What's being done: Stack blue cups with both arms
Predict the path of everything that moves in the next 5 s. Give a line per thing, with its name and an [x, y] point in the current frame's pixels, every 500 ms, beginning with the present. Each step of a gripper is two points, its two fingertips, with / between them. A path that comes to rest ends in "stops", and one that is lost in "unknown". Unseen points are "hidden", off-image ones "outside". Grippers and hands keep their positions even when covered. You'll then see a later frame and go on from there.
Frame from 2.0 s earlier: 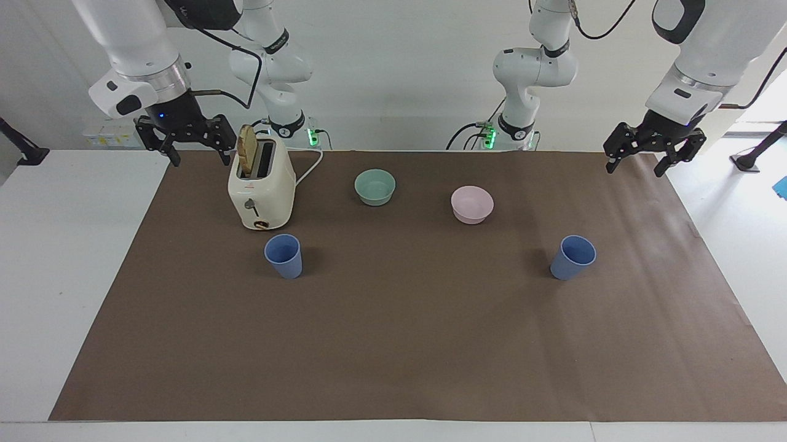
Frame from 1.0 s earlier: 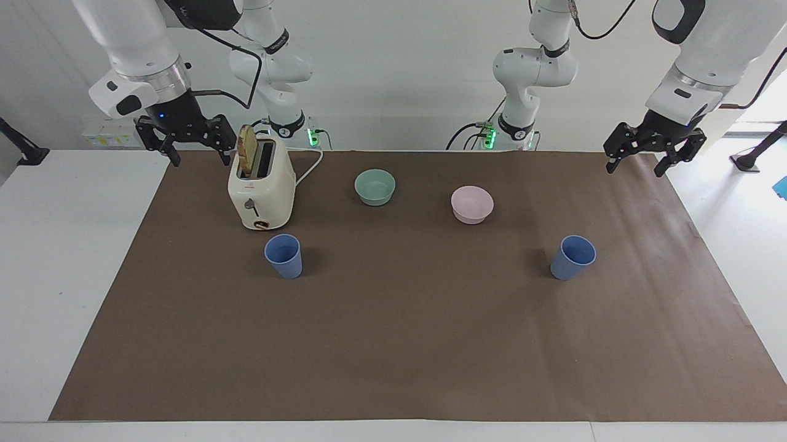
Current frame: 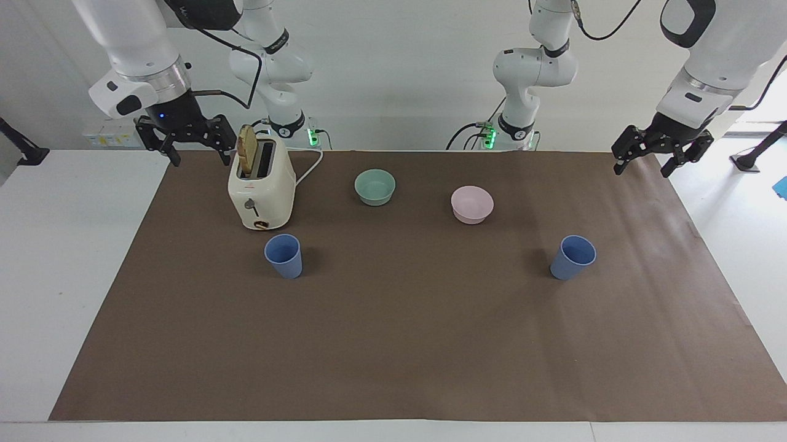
blue cup: [573, 257] [573, 257] [573, 257] [573, 257] [573, 257] [572, 256] [553, 253] [509, 252] [463, 249] [442, 246] [439, 244]
robot's left gripper: [620, 172]/[664, 174] [604, 199]/[644, 201] [593, 224]/[631, 225] [580, 254]/[615, 255] [579, 259]/[602, 259] [585, 259]/[586, 259] [580, 256]/[581, 256] [507, 254]/[509, 254] [462, 252]/[463, 252] [452, 247]/[454, 247] [444, 246]/[466, 246]
robot's right gripper: [179, 163]/[226, 162] [179, 163]/[226, 162] [179, 163]/[226, 162] [179, 163]/[226, 162] [179, 163]/[226, 162] [179, 163]/[226, 162] [179, 163]/[226, 162] [179, 163]/[226, 162] [180, 163]/[226, 162] [185, 172]/[230, 172] [201, 195]/[244, 193]

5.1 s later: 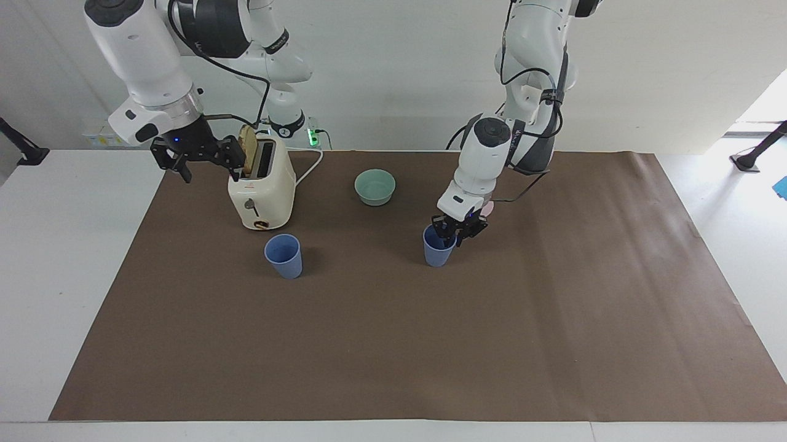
blue cup: [284, 255] [284, 255] [284, 255] [286, 254] [286, 253] [321, 236] [356, 226] [418, 222] [449, 221] stops
robot's left gripper: [445, 244]/[473, 243] [509, 208]/[546, 209] [571, 190]/[612, 194] [591, 182]/[634, 185] [606, 176]/[649, 180] [617, 173]/[661, 177] stops
robot's right gripper: [211, 203]/[253, 201] [233, 237]/[271, 234] [244, 250]/[279, 247] [262, 251]/[278, 249] [271, 250]/[273, 250] [298, 232]/[300, 231] [365, 218]/[367, 218] [411, 214]/[414, 214] [430, 217]/[432, 217] stops

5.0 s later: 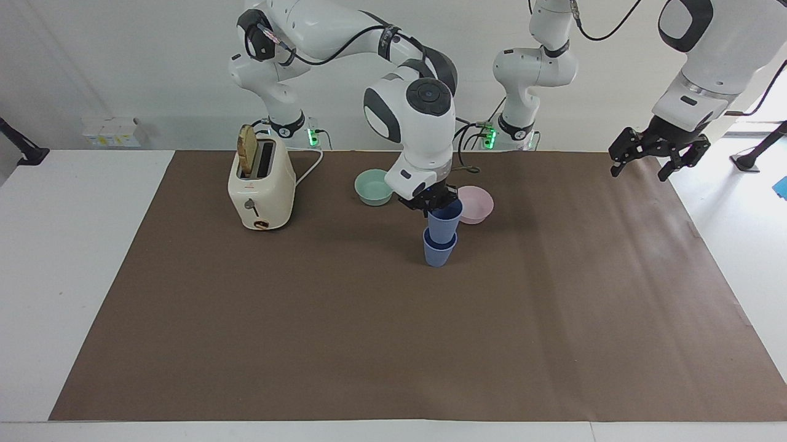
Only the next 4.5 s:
blue cup: [444, 221] [441, 232] [441, 234] [441, 239] stops
robot's right gripper: [424, 216]/[427, 216] [423, 227]/[425, 227] [424, 229]/[426, 229] [410, 227]/[438, 227] [356, 221]/[396, 221] [268, 201]/[313, 199] [201, 178]/[249, 176] [187, 181]/[233, 182] stops

